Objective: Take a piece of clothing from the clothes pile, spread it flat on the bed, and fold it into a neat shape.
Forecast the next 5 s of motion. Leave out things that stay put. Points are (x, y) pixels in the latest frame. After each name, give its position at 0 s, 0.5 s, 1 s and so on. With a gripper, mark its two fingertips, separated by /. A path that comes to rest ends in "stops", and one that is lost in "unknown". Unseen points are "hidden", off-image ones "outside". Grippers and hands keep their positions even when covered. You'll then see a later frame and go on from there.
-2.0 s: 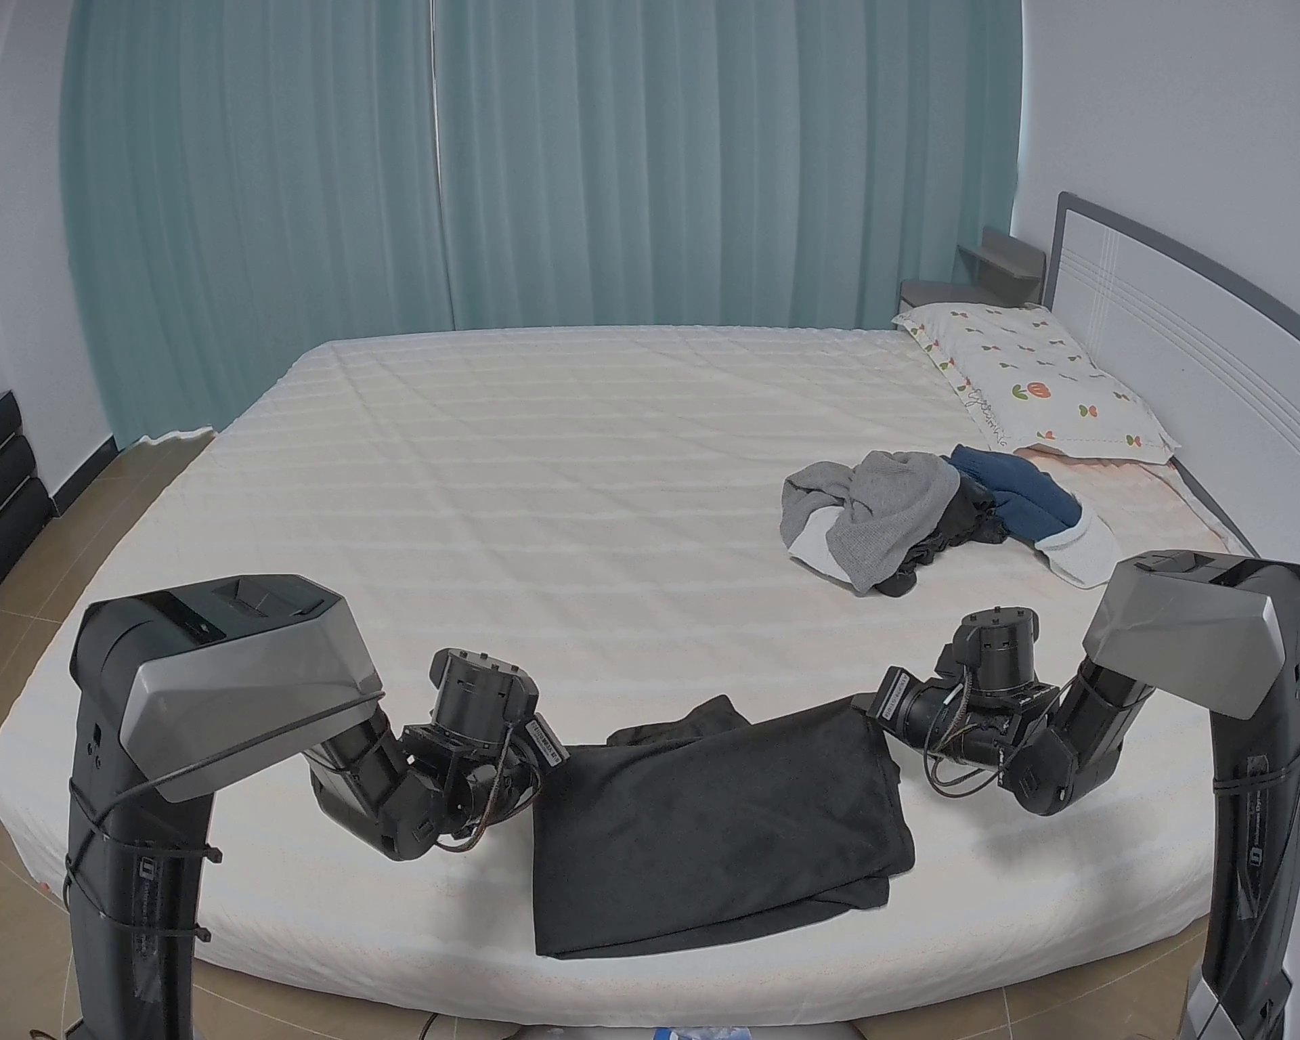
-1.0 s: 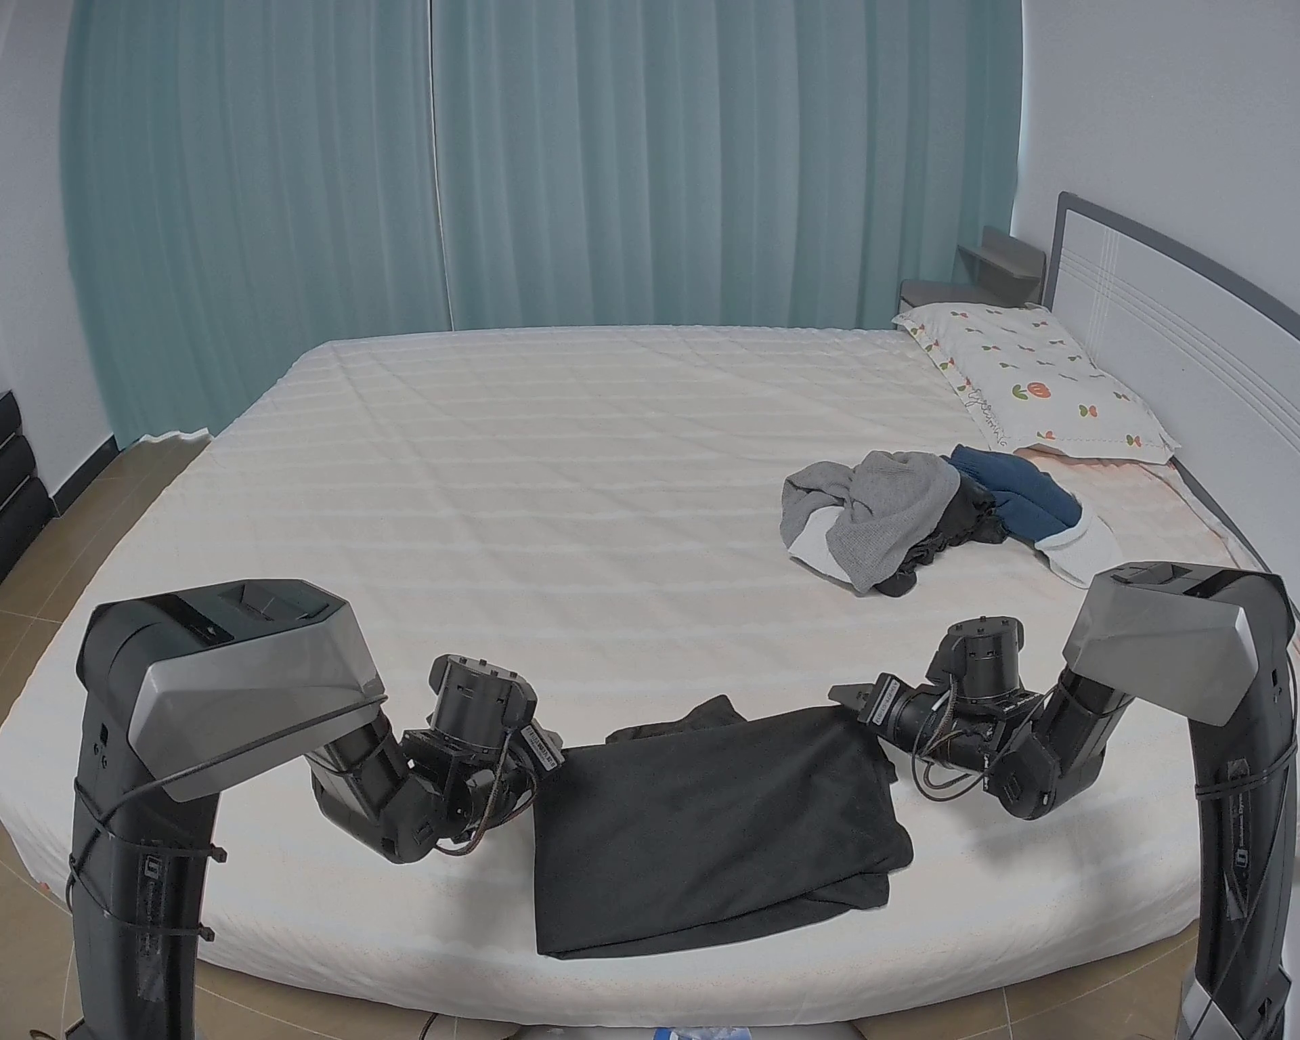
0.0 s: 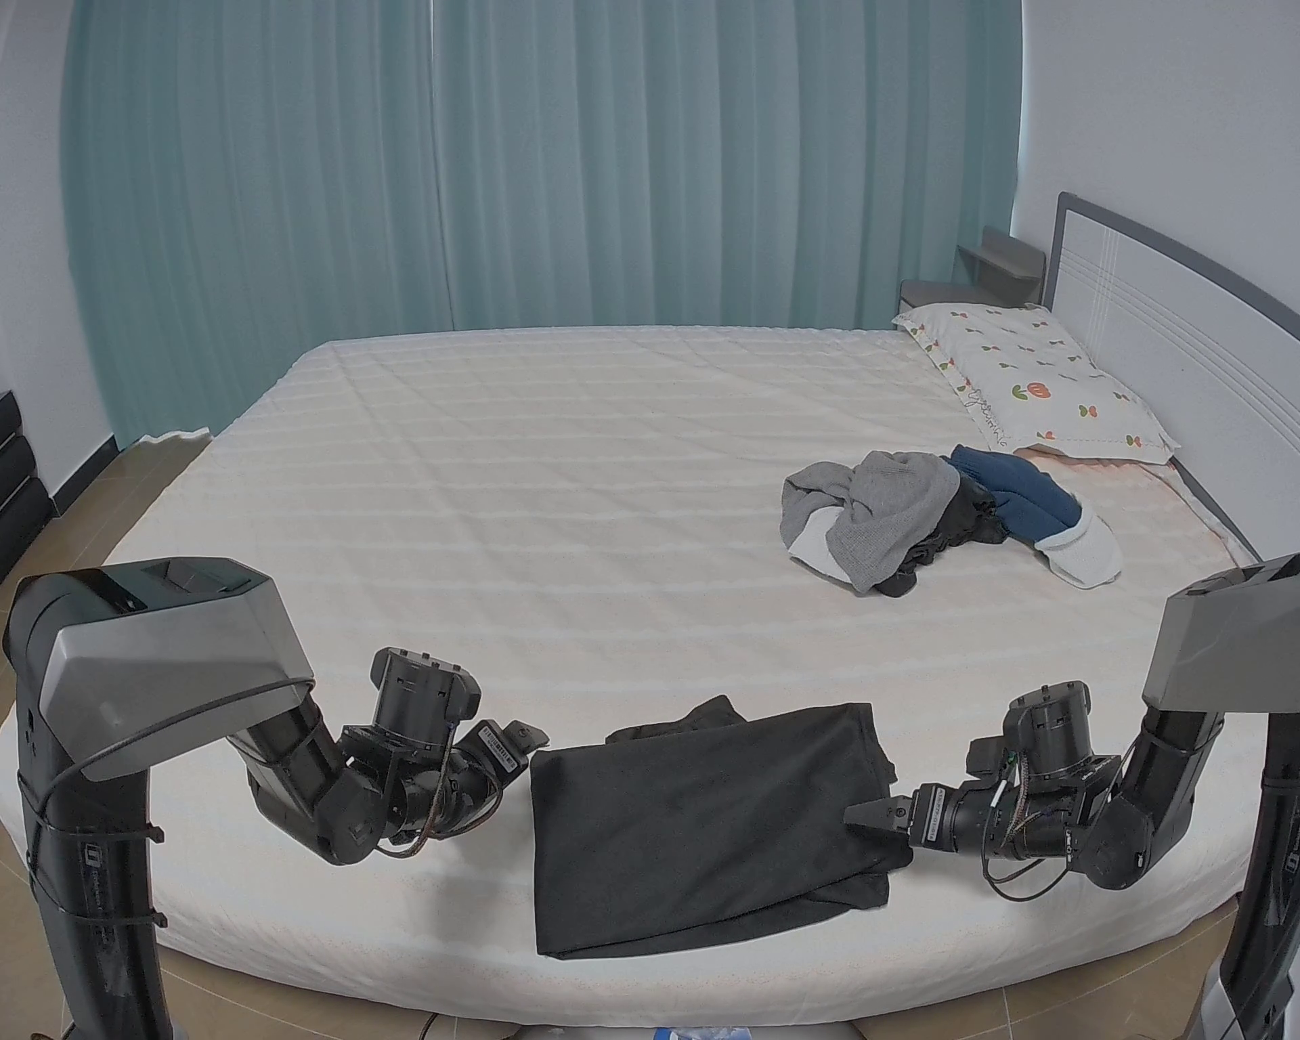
black garment: (713, 831) (713, 832) (713, 833) (714, 833) (715, 829) (714, 812) (713, 798) stops
robot's left gripper: (476, 800)/(542, 741) (476, 798)/(542, 739) (476, 798)/(542, 738) (475, 799)/(542, 740) (477, 808)/(544, 749) (483, 813)/(552, 756) (513, 758)/(580, 702) (519, 750)/(586, 697) (550, 729)/(554, 726) (537, 728)/(541, 725) (504, 756)/(568, 699)
robot's right gripper: (850, 804)/(913, 820) (894, 838)/(898, 838) (902, 841)/(905, 841) (882, 843)/(945, 847) (914, 810)/(973, 854) (907, 807)/(958, 854) (903, 817)/(956, 863) stops

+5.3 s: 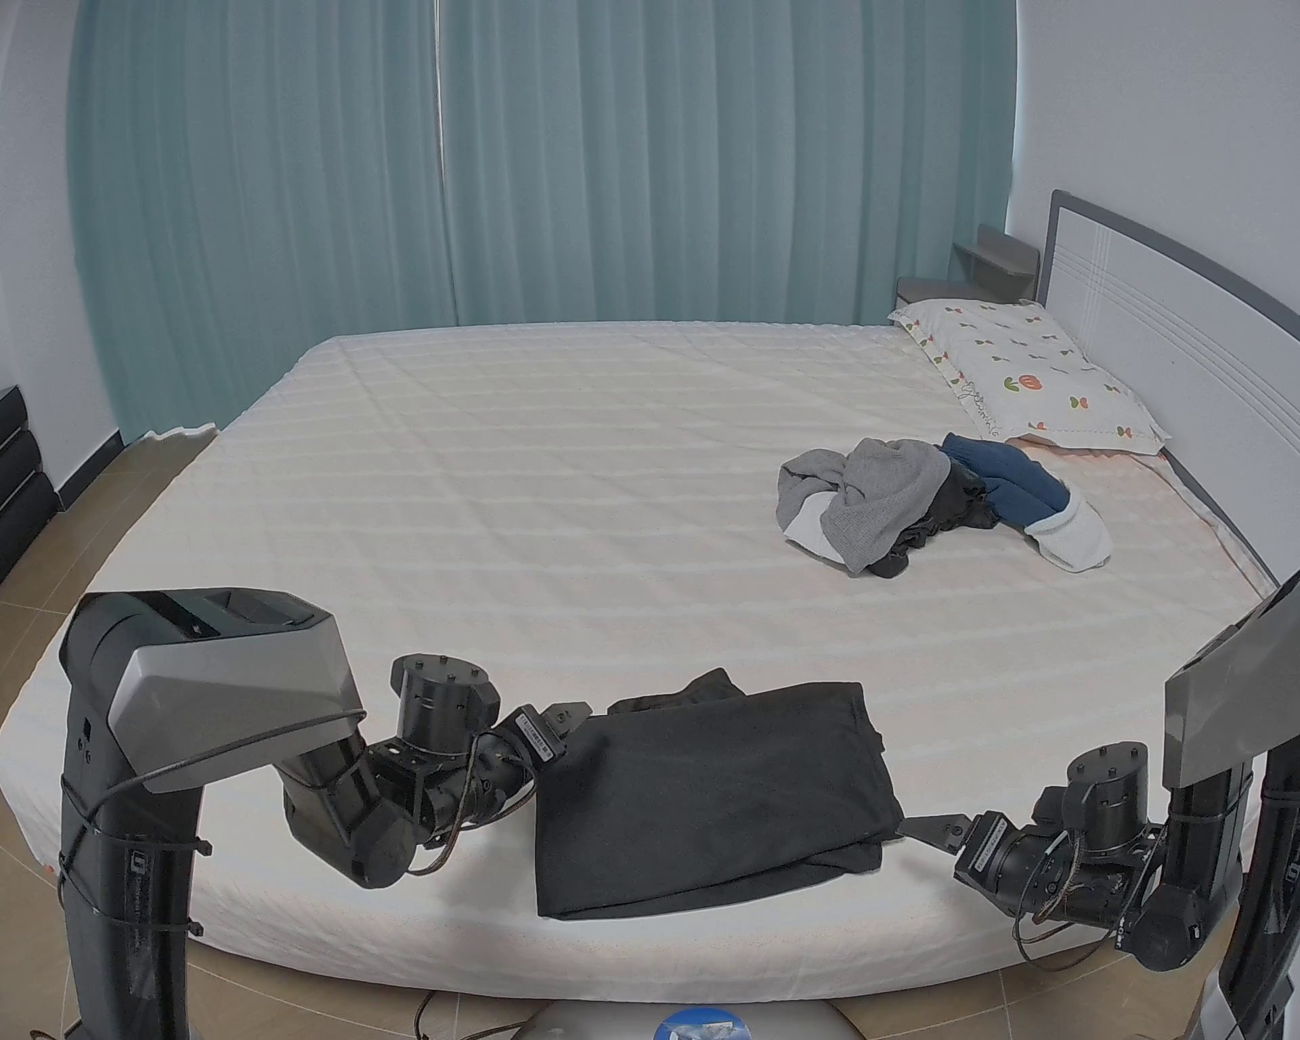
black garment: (711, 796) (711, 796) (711, 796) (709, 796) (706, 795) (711, 798) (717, 803) (712, 809) (713, 817) (716, 828) (717, 833)
robot's left gripper: (519, 764)/(585, 712) (533, 812)/(612, 785) (554, 804)/(585, 792) (557, 797)/(563, 795) (552, 795)/(558, 793) (546, 791)/(552, 789) (543, 790)/(549, 787) (535, 798)/(541, 796) (535, 809)/(540, 806) (534, 825)/(557, 817) (528, 793)/(605, 756)

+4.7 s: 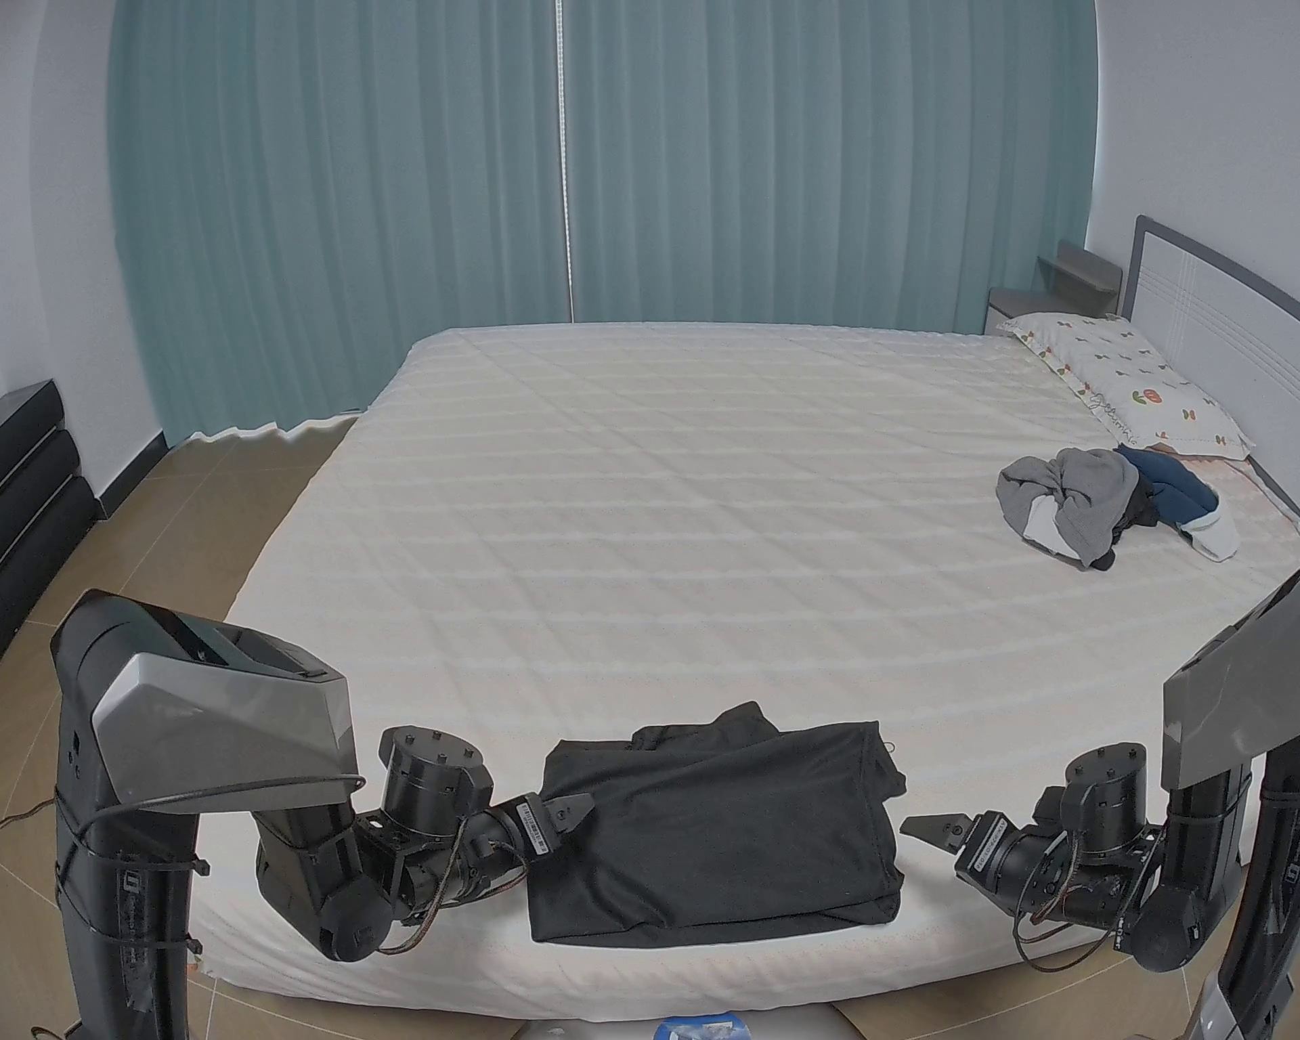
robot's left gripper: (510, 830)/(586, 802) (539, 777)/(613, 738) (554, 760)/(582, 744) (541, 748)/(545, 746) (533, 748)/(539, 745) (479, 760)/(548, 713) (378, 650)/(456, 600) (242, 595)/(329, 545) (101, 638)/(187, 605) outside/(38, 741) outside/(17, 810)
robot's right gripper: (909, 815)/(962, 862) (909, 815)/(962, 862) (909, 815)/(961, 862) (909, 815)/(961, 862) (910, 813)/(963, 861) (925, 793)/(976, 842) (1043, 661)/(1096, 699) (1156, 719)/(1221, 705) (1217, 847)/(1287, 800) (1257, 845)/outside (1235, 860)/outside

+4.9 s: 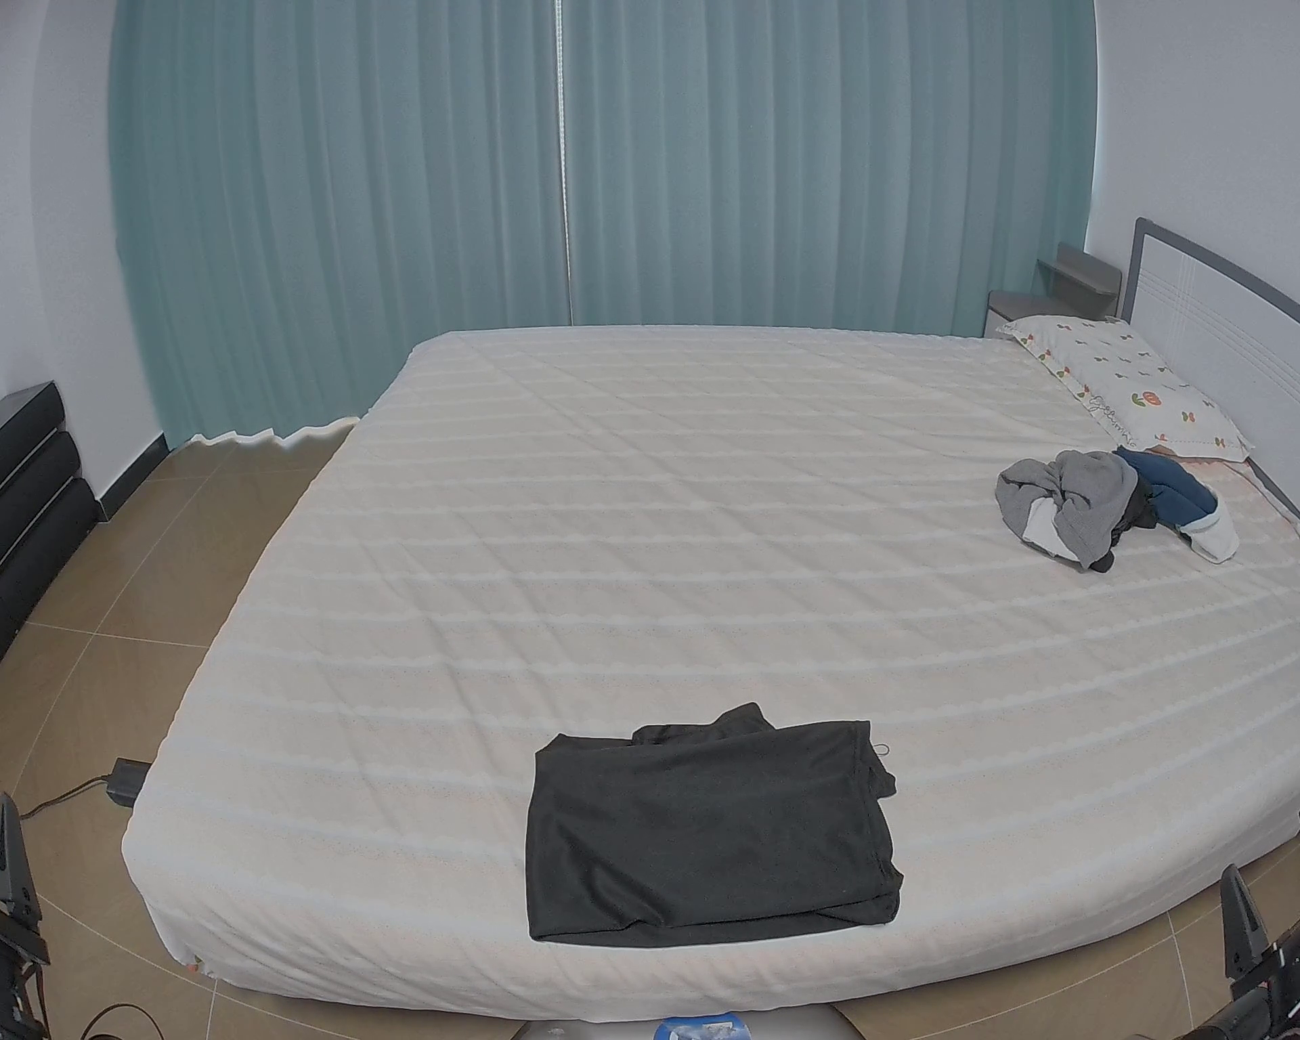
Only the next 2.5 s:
robot's left gripper: outside/(11, 799) outside/(64, 860) (8, 852)/(86, 868) (69, 866)/(164, 925) stops
robot's right gripper: (1239, 856)/outside (1231, 864)/outside (1210, 886)/(1283, 834) (1217, 879)/(1288, 827) stops

